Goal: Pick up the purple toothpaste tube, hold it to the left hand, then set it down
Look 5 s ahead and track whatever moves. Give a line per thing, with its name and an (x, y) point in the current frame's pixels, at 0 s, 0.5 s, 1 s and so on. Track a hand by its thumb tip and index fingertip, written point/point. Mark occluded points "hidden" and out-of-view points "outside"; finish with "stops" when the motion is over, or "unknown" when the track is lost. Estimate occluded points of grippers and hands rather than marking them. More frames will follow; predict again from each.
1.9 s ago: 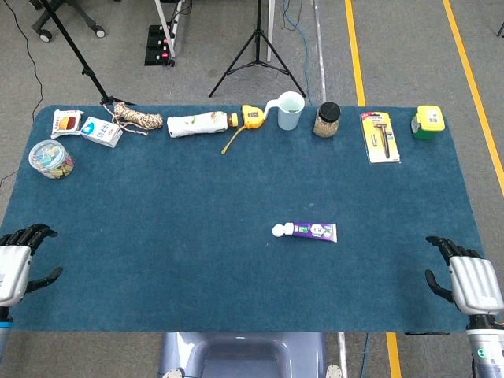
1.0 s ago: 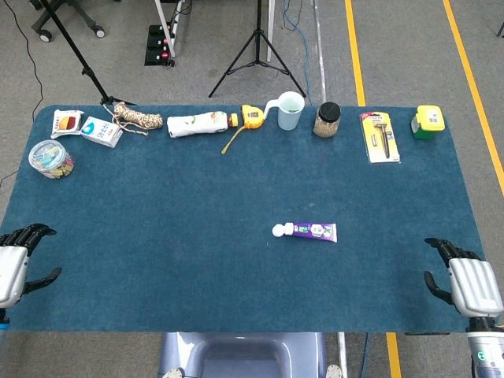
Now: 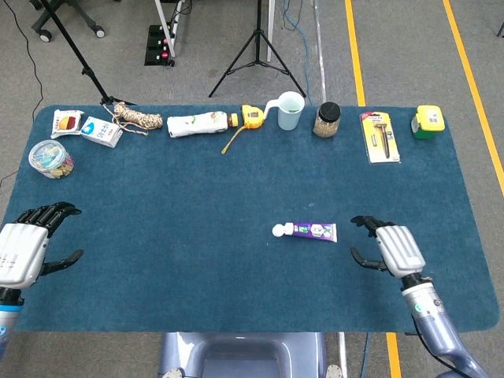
purple toothpaste tube: (306, 231) (306, 231) (306, 231) (306, 231) (306, 231) (306, 231) (304, 231) (303, 231) (301, 233) (297, 236) (282, 244)
left robot hand: (82, 251)/(81, 212) (91, 245)/(91, 206) (85, 245)/(83, 206) (76, 246)/(73, 208) (70, 248)/(65, 209) (64, 249)/(59, 209) (61, 248)/(56, 209) (60, 248)/(55, 209) (67, 249)/(63, 209) (95, 247)/(98, 208) (148, 242)/(161, 203)
right robot hand: (352, 249)/(351, 220) (320, 242)/(320, 217) (317, 237)/(316, 215) (312, 238)/(312, 214) (310, 238)/(310, 216) (308, 238)/(309, 218) (305, 238)/(307, 220) (302, 237)/(306, 222) (298, 238)/(305, 225) (296, 241)/(301, 227) (281, 250)/(287, 235)

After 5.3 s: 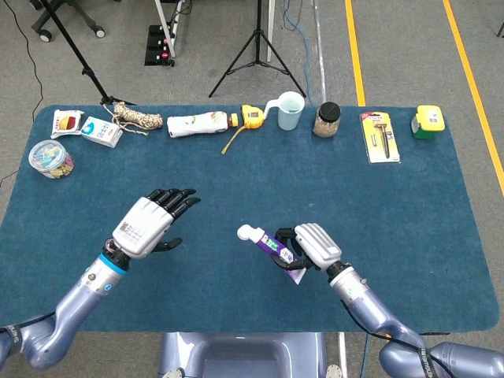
purple toothpaste tube: (273, 250) (264, 251) (262, 252) (259, 255) (262, 258) (263, 260) (265, 261) (269, 258) (267, 254) (261, 254) (259, 254)
left robot hand: (180, 239)/(199, 200) (217, 244)/(232, 196) (225, 242)/(242, 193) (230, 240)/(248, 189) (234, 233)/(250, 184) (235, 231)/(251, 185) (236, 233)/(249, 187) (234, 233)/(240, 193) (250, 225)/(260, 199) (260, 221)/(273, 199) (264, 224)/(277, 202)
right robot hand: (272, 256)/(278, 239) (263, 257)/(269, 240) (260, 258)/(266, 241) (257, 261)/(263, 245) (257, 264)/(263, 247) (257, 265)/(262, 248) (258, 265)/(263, 248) (263, 261)/(268, 244) (260, 256)/(267, 239) (253, 257)/(260, 239) (250, 256)/(258, 239)

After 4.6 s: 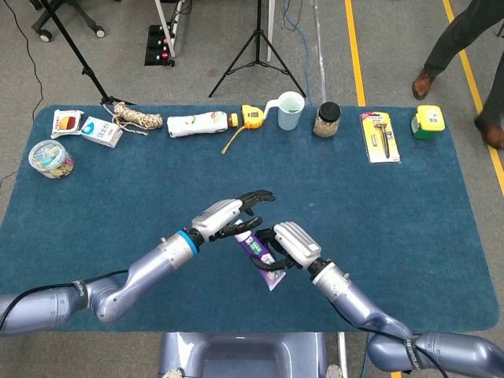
purple toothpaste tube: (259, 254) (259, 254) (259, 254) (260, 253) (262, 252) (264, 251) (265, 248) (272, 245) (293, 243) (302, 247) (298, 242)
left robot hand: (261, 220)/(275, 198) (264, 225)/(277, 202) (266, 229)/(280, 205) (266, 228)/(280, 203) (267, 227)/(280, 203) (267, 225)/(279, 203) (258, 211)/(269, 188) (247, 205)/(259, 180) (218, 203)/(228, 172) (187, 209)/(194, 172) (172, 209)/(179, 172)
right robot hand: (251, 258)/(258, 239) (250, 256)/(258, 239) (249, 255)/(257, 238) (249, 253)/(258, 237) (250, 252)/(259, 236) (252, 249)/(261, 234) (256, 247)/(263, 231) (264, 245)/(271, 229) (283, 242)/(291, 228) (295, 246)/(300, 232) (298, 243)/(295, 209)

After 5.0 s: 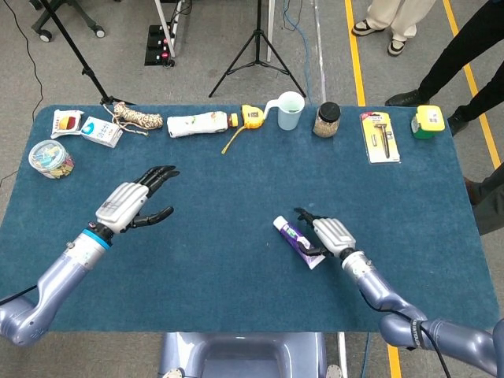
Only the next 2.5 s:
left robot hand: (172, 209)/(179, 172) (165, 209)/(170, 178) (126, 218)/(113, 194) (89, 245)/(72, 223) (74, 265)/(55, 244) (76, 271)/(58, 249)
right robot hand: (298, 243)/(295, 209) (306, 233)/(303, 212) (351, 217)/(354, 212) (396, 236)/(401, 231) (427, 256)/(433, 251) (438, 265)/(444, 260)

